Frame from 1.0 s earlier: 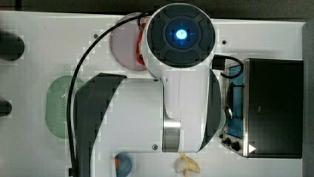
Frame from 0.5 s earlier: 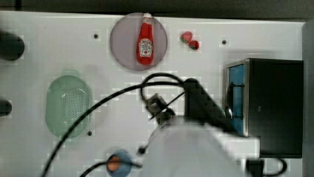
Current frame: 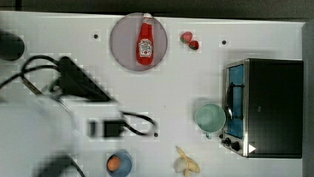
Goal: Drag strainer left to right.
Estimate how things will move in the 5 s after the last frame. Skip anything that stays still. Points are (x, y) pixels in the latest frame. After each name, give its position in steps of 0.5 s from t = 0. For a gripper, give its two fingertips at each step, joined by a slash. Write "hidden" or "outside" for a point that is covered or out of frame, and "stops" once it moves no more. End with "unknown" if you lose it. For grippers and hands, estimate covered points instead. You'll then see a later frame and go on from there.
green oval strainer: (68, 106) (68, 106) (68, 106) (69, 106) (71, 106) (79, 105) (93, 104) (110, 104) (134, 105) (154, 103) (162, 105)
gripper: (114, 118)/(86, 90) (73, 123)/(59, 101) (65, 121)/(60, 98) (69, 114)/(68, 94) (87, 114)/(87, 95) (93, 114)/(93, 95) (105, 115)/(107, 96) (125, 113)/(127, 93) (149, 114)/(151, 94) (164, 112)/(168, 93) (174, 114)/(174, 95)

